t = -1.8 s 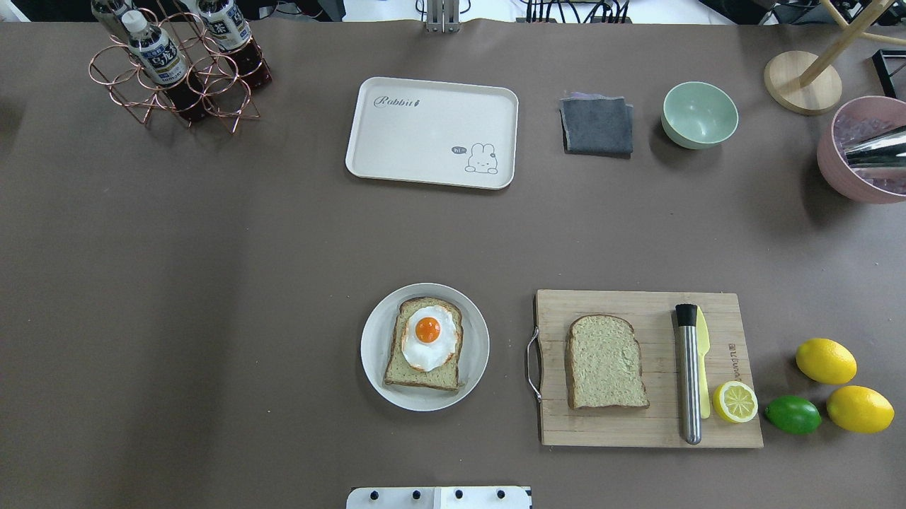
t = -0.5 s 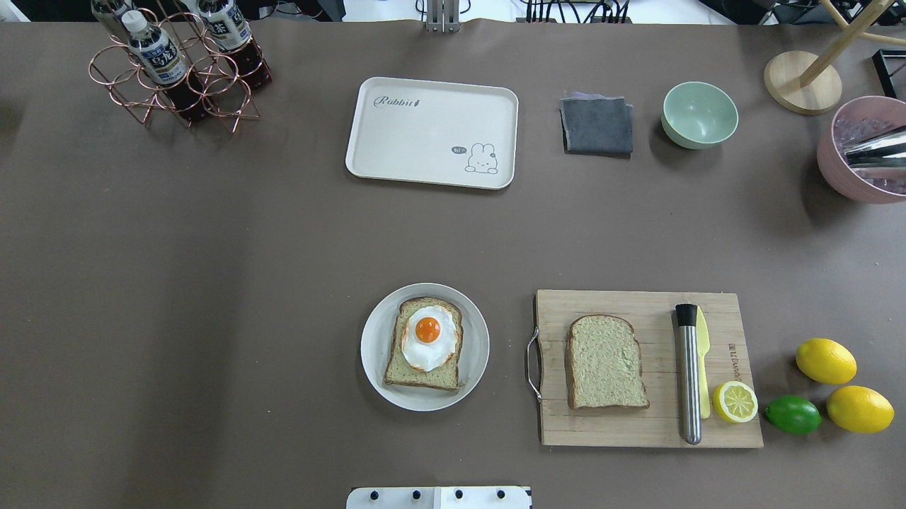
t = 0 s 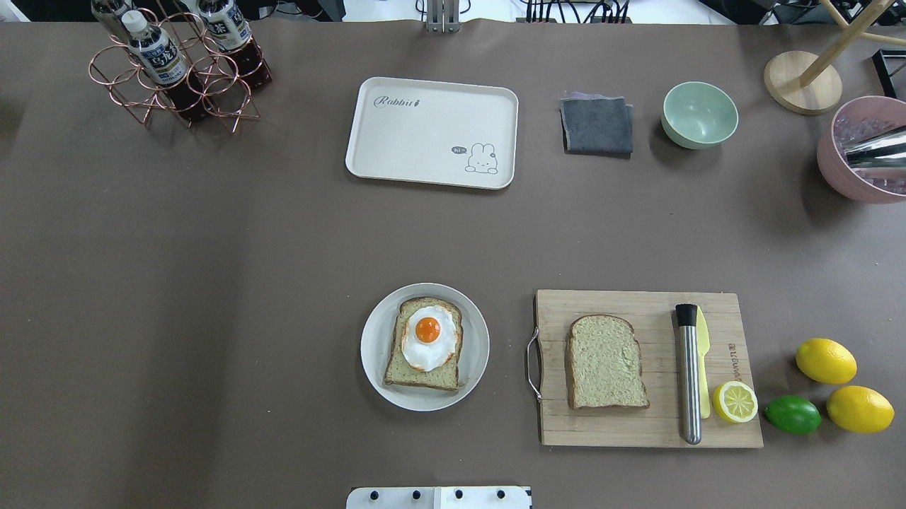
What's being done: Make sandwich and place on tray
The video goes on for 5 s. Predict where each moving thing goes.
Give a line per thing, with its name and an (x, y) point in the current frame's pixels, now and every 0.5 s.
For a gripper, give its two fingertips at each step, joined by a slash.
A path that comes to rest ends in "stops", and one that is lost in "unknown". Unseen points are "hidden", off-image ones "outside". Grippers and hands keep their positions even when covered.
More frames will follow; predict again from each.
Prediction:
robot's right gripper: outside outside (815, 239)/(866, 240) (715, 278)/(765, 287) (642, 314)/(693, 324) (624, 330)/(673, 339) (621, 342)/(667, 349) (615, 350)/(660, 356) (619, 354)/(651, 358) (620, 359)/(644, 362) (620, 361)/(625, 361)

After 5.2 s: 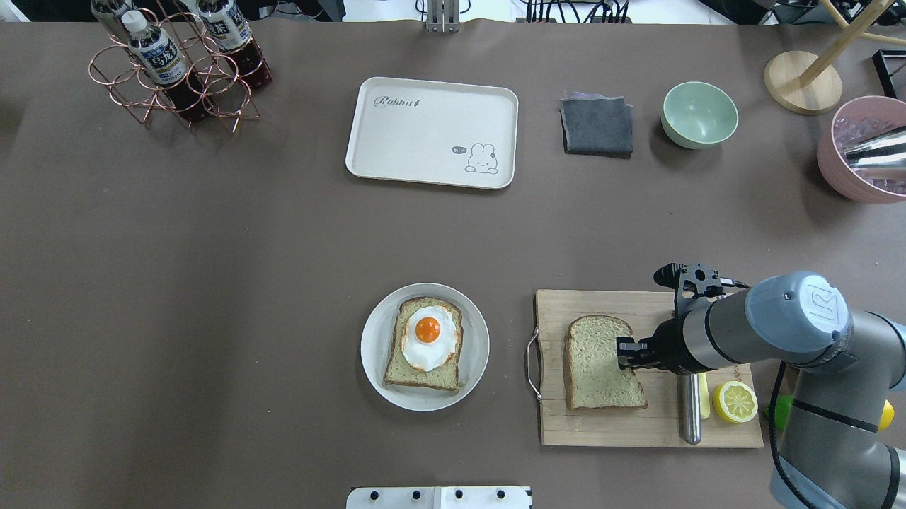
plain bread slice: (604, 363) (574, 341) (499, 333) (469, 339) (430, 344) (425, 341) stops
robot's left gripper: outside outside outside outside outside outside outside outside outside (47, 228)/(106, 225) (215, 280)/(273, 275)
robot's right gripper: (617, 355)/(623, 356) (583, 333)/(588, 334) (520, 334)/(524, 334) (463, 345)/(466, 345) (449, 342)/(452, 343) (450, 338)/(453, 339) (436, 333)/(468, 338) (435, 318)/(488, 329) (483, 282)/(537, 297) (556, 264)/(609, 276) (644, 265)/(697, 272)

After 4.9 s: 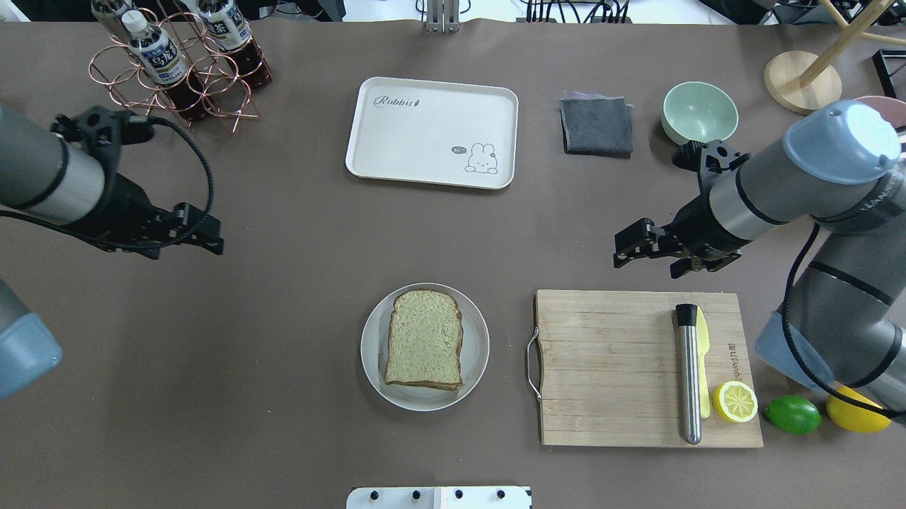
plain bread slice: (423, 339) (423, 339) (423, 339) (423, 339) (423, 339) (423, 339) (427, 334) (431, 314) (431, 263) (438, 199) (446, 136)
round white plate: (425, 346) (425, 346) (425, 346) (425, 346) (425, 346) (425, 346) (428, 341) (432, 322) (430, 271) (434, 207) (439, 144)
bread slice with fried egg: (425, 345) (425, 345) (425, 345) (425, 345) (425, 345) (425, 345) (428, 339) (431, 321) (430, 270) (435, 206) (440, 143)
robot's left gripper: (177, 261)/(236, 256) (292, 333)/(350, 329) (324, 341)/(376, 340) (338, 342)/(379, 343) (350, 345)/(375, 346) (357, 347)/(374, 347) (369, 347)/(370, 347) (370, 316)/(372, 316) (371, 243)/(373, 242) (381, 171)/(382, 170) (384, 138)/(385, 138)
robot's right gripper: (619, 263)/(672, 272) (709, 266)/(761, 268) (770, 275)/(823, 273) (780, 280)/(832, 278) (782, 282)/(835, 280) (782, 283)/(835, 280) (784, 281)/(836, 279) (786, 279)/(838, 277) stops

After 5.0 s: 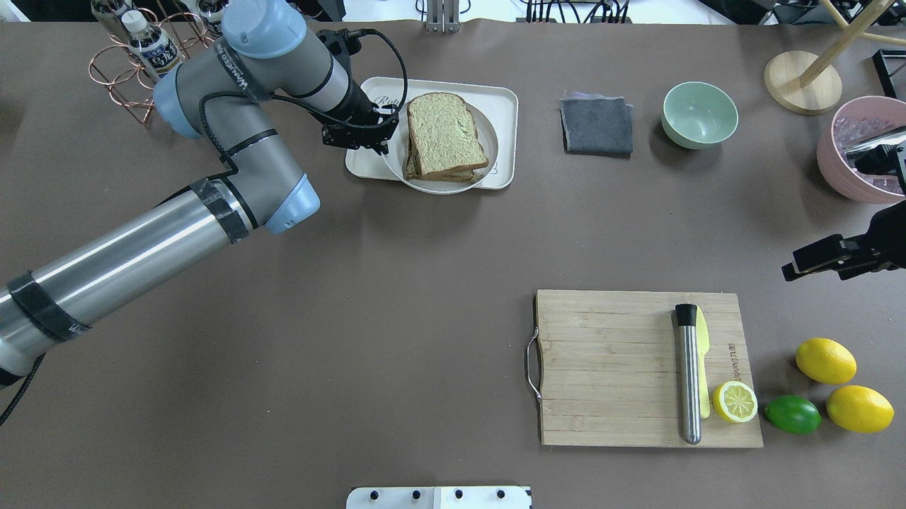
plain bread slice: (446, 134) (443, 121) stops
round white plate: (439, 143) (437, 131) stops
bread slice with fried egg: (440, 141) (437, 128) stops
robot's left gripper: (384, 138)/(385, 138) (385, 128)/(387, 128) (382, 127)/(383, 127) (383, 127)/(388, 125) (369, 126)/(400, 117) (330, 141)/(363, 131) (242, 162)/(278, 157) (79, 158)/(121, 167) outside outside outside
robot's right gripper: (787, 274)/(839, 273) (788, 274)/(840, 272) (786, 275)/(838, 273) (785, 275)/(837, 273) (785, 275)/(837, 272) (790, 271)/(843, 269) (808, 262)/(861, 260) (886, 250)/outside outside outside outside

